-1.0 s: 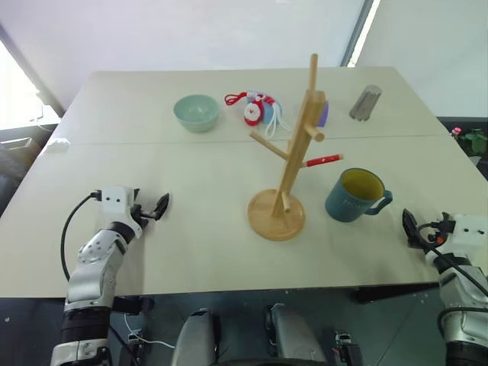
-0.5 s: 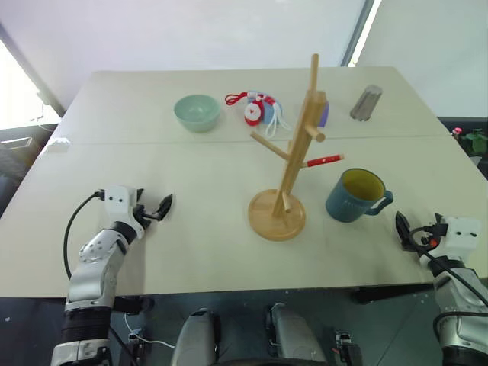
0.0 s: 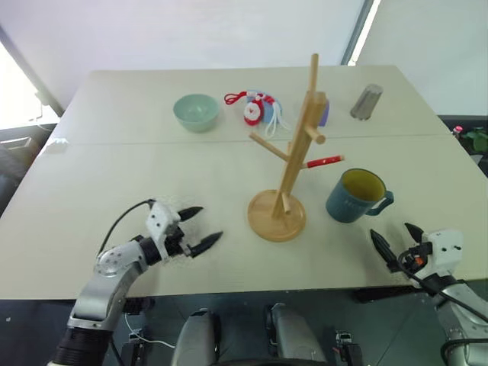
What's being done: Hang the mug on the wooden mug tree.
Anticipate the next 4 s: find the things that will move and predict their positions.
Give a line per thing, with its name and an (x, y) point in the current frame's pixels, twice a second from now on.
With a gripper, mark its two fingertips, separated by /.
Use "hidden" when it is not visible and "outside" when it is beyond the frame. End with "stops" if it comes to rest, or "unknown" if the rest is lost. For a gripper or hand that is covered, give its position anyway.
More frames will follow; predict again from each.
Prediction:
teal mug with yellow interior: (357, 196) (357, 196) (357, 196) (360, 206) (346, 192) (336, 189) (326, 188) (321, 188) (319, 191)
left gripper: (204, 207)/(223, 232) (230, 216)/(246, 248) (236, 217)/(252, 250) (236, 217)/(253, 249) (243, 218)/(258, 252) (246, 206)/(261, 241) (247, 190)/(263, 227) (243, 180)/(260, 216) (219, 179)/(240, 205)
right gripper: (371, 229)/(404, 223) (373, 214)/(406, 209) (371, 207)/(403, 201) (374, 212)/(384, 207) (365, 177)/(369, 166) (354, 174)/(356, 156) (343, 172)/(343, 148) (340, 180)/(343, 138) (353, 171)/(373, 144)

